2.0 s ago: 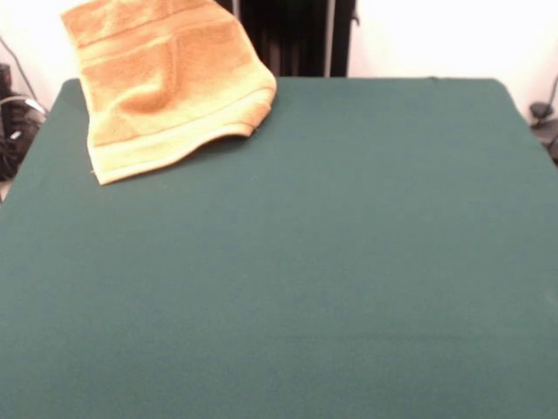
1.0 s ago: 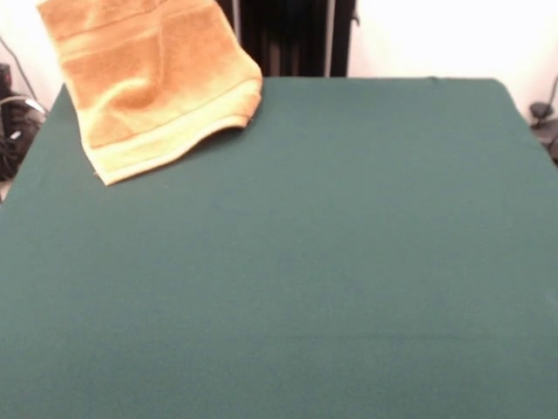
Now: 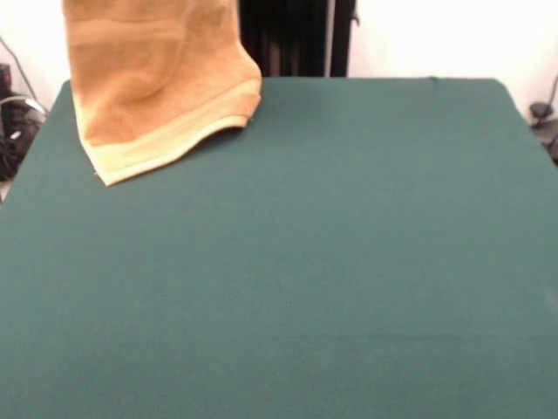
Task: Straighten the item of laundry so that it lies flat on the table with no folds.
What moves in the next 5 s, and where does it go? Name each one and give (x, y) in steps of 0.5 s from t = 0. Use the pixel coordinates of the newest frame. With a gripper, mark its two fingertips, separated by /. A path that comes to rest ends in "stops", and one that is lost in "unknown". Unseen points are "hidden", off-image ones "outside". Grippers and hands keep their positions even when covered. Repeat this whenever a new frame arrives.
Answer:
orange towel: (155, 71) (213, 107) (237, 129) (230, 137) (232, 141) (240, 149) (248, 164) (251, 179) (247, 189) (245, 196) (245, 199)
gripper: outside (305, 10)/(305, 10) (301, 42)/(301, 42) (263, 59)/(263, 59) (245, 87)/(245, 87) (267, 103)/(267, 103) (281, 116)/(281, 116) (269, 113)/(269, 113) (268, 115)/(268, 115) (256, 122)/(256, 122) (256, 124)/(256, 124)

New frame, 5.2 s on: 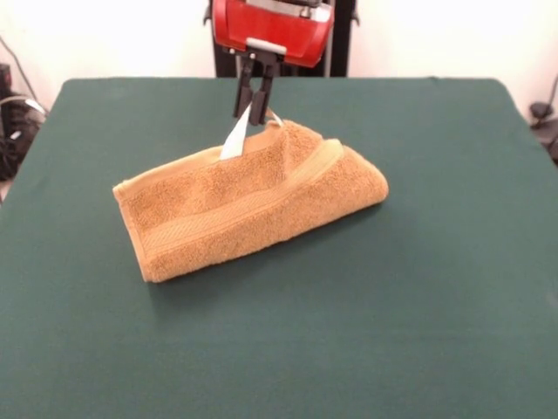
orange towel: (245, 200) (246, 201) (250, 204) (249, 208) (248, 208) (250, 208) (254, 213) (259, 219) (264, 221) (265, 220) (263, 224)
gripper: (256, 125)/(256, 125) (257, 126)/(257, 126) (272, 137)/(272, 137) (262, 140)/(262, 140) (263, 139)/(263, 139) (269, 141)/(269, 141) (287, 154)/(287, 154) (291, 180)/(291, 180) (308, 187)/(308, 187) (317, 189)/(317, 189) (314, 208)/(314, 208)

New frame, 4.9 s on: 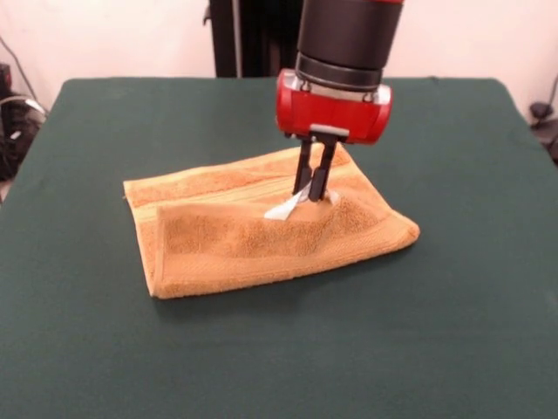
orange towel: (263, 223) (264, 231) (265, 235) (266, 234) (267, 232) (264, 233) (256, 236) (228, 226) (213, 221) (221, 224) (228, 226)
gripper: (316, 201)/(316, 201) (314, 230)/(314, 230) (314, 250)/(314, 250) (330, 265)/(330, 265) (348, 280)/(348, 280) (346, 293)/(346, 293) (270, 252)/(270, 252) (146, 183)/(146, 183) (138, 175)/(138, 175) (170, 184)/(170, 184) (215, 188)/(215, 188)

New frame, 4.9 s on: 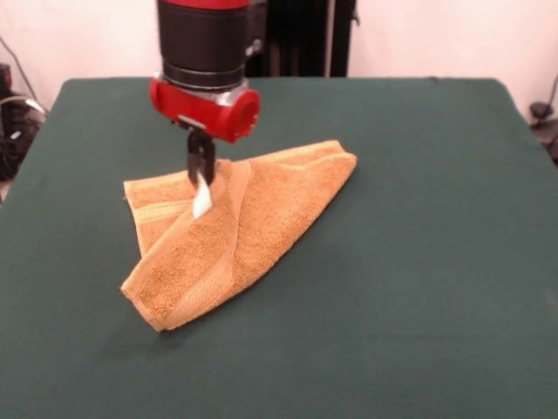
orange towel: (227, 225) (231, 227) (233, 228) (229, 227) (212, 221) (208, 219) (209, 221) (214, 222) (224, 223) (228, 218) (229, 215)
gripper: (203, 186)/(203, 186) (242, 202)/(242, 202) (270, 218)/(270, 218) (236, 208)/(236, 208) (140, 172)/(140, 172) (127, 169)/(127, 169) (133, 173)/(133, 173) (146, 176)/(146, 176) (206, 178)/(206, 178) (273, 177)/(273, 177) (286, 175)/(286, 175)

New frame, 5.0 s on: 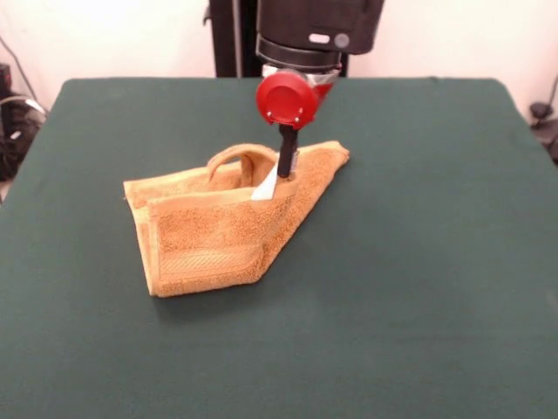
orange towel: (229, 215) (227, 220) (227, 221) (228, 221) (238, 226) (249, 235) (249, 236) (248, 237) (246, 242) (244, 247) (245, 254)
gripper: (284, 175)/(284, 175) (236, 172)/(236, 172) (238, 174)/(238, 174) (245, 188)/(245, 188) (282, 227)/(282, 227) (275, 249)/(275, 249) (272, 252)/(272, 252) (273, 259)/(273, 259) (281, 290)/(281, 290) (298, 319)/(298, 319) (299, 342)/(299, 342)

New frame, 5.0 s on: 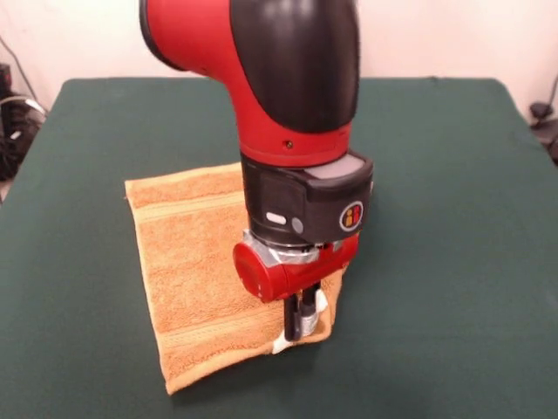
orange towel: (244, 252) (255, 265) (261, 278) (262, 280) (261, 280) (255, 295) (244, 308) (238, 311) (239, 312) (244, 312) (248, 312)
gripper: (298, 339)/(298, 339) (344, 378)/(344, 378) (363, 393)/(363, 393) (362, 395)/(362, 395) (364, 387)/(364, 387) (311, 396)/(311, 396) outside outside outside outside (244, 406)/(244, 406)

